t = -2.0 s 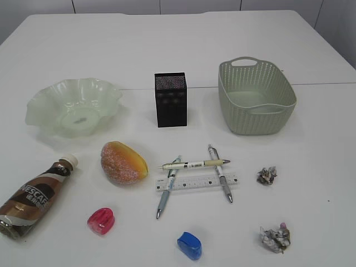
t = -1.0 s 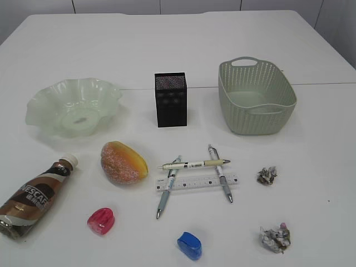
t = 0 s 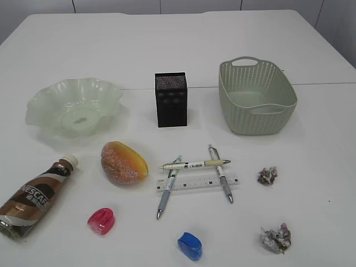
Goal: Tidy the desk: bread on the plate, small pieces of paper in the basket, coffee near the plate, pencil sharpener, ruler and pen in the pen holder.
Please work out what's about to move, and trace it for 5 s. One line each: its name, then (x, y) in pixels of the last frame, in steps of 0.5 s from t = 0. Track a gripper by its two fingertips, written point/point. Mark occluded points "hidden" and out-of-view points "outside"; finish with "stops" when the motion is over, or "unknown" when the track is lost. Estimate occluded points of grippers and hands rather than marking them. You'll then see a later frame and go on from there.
sugared bread roll: (124, 162) (124, 162) (124, 162) (124, 162) (124, 162) (124, 162) (124, 162) (125, 163) (126, 163) (126, 164) (125, 151)
robot's left gripper: outside outside outside/(9, 112) (59, 138)/(92, 116) (75, 130)/(112, 112) (88, 144)/(122, 128) (100, 160)/(131, 143) (106, 167)/(134, 151) (115, 167)/(129, 159) (117, 167)/(125, 163) (115, 156)/(124, 152)

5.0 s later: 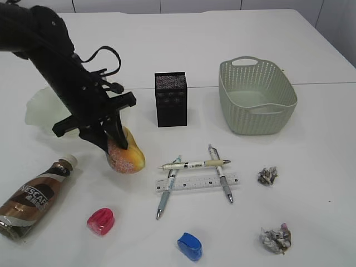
sugared bread roll: (125, 150) (104, 102) (61, 66) (57, 82) (74, 100) (78, 104) stops
robot's left gripper: (116, 152)/(124, 149) (117, 82)/(125, 79) (57, 59)/(66, 59) (48, 76)/(57, 77) (56, 97)/(80, 98) (44, 83)/(72, 83) (11, 16)/(42, 13) outside outside outside outside
robot's right gripper: outside outside outside outside outside outside outside (354, 198)/outside (300, 218)/(334, 216) (279, 223)/(310, 220) (272, 235)/(301, 229)

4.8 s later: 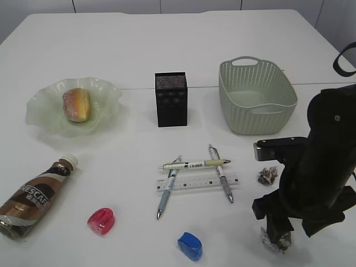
large crumpled paper ball: (276, 239) (275, 239) (274, 239) (275, 240) (272, 201) (266, 142) (261, 82) (261, 68) (263, 91) (264, 111) (264, 111)
robot's right gripper: (275, 237)/(304, 232) (270, 238)/(299, 232) (267, 239)/(296, 234) (274, 238)/(287, 235) (286, 242)/(286, 242) (288, 192)/(288, 192) (278, 66)/(278, 66) (269, 66)/(270, 66) (266, 84)/(266, 84) (250, 84)/(271, 83) (250, 60)/(273, 60)

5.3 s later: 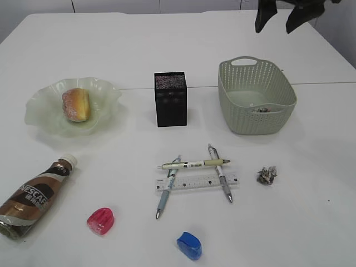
small crumpled paper ball: (267, 176) (267, 176) (267, 176) (267, 176) (267, 176) (267, 176) (267, 176) (268, 176) (269, 175) (273, 160) (278, 141)
robot's right gripper: (262, 29)/(288, 30) (284, 93)/(314, 91) (270, 140)/(297, 139) (256, 173)/(280, 172) (255, 170)/(278, 168) (258, 169)/(280, 166) (258, 170)/(281, 166) (260, 176)/(282, 172) (264, 176)/(279, 173) (271, 175)/(272, 174) (280, 163)/(280, 163)

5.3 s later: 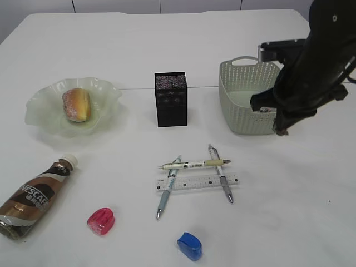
small crumpled paper ball: (281, 128) (266, 100) (252, 87) (247, 105) stops
brown Nescafe coffee bottle: (35, 198) (35, 198) (35, 198) (35, 198) (35, 198) (35, 198) (35, 198) (35, 198) (34, 196) (24, 167) (15, 138)
robot's left gripper: outside outside outside outside outside (1, 123)/(33, 128) (26, 161)/(55, 165) (35, 178)/(62, 182) (37, 190)/(60, 194) (39, 189)/(51, 191) (21, 136)/(35, 137)
robot's right gripper: (282, 125)/(282, 125) (269, 72)/(269, 72) (251, 79)/(271, 76) (261, 82)/(285, 79) (255, 64)/(281, 64) (275, 42)/(305, 44) (302, 1)/(335, 6) outside outside stops

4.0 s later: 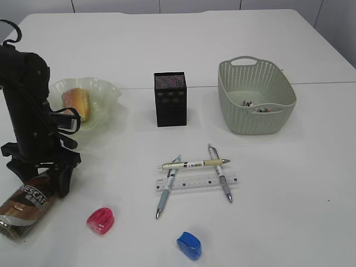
brown Nescafe coffee bottle: (35, 198) (25, 169) (15, 140) (16, 114) (29, 94) (43, 112) (54, 134) (58, 134) stops
robot's left gripper: (36, 189)/(62, 194) (39, 190)/(51, 193) (24, 145)/(38, 146) (16, 95)/(30, 95) (29, 80)/(42, 79) (44, 101)/(56, 101) (53, 122)/(64, 122) (58, 122)/(72, 123) (54, 115)/(76, 117) (30, 62)/(55, 64) outside/(8, 64)

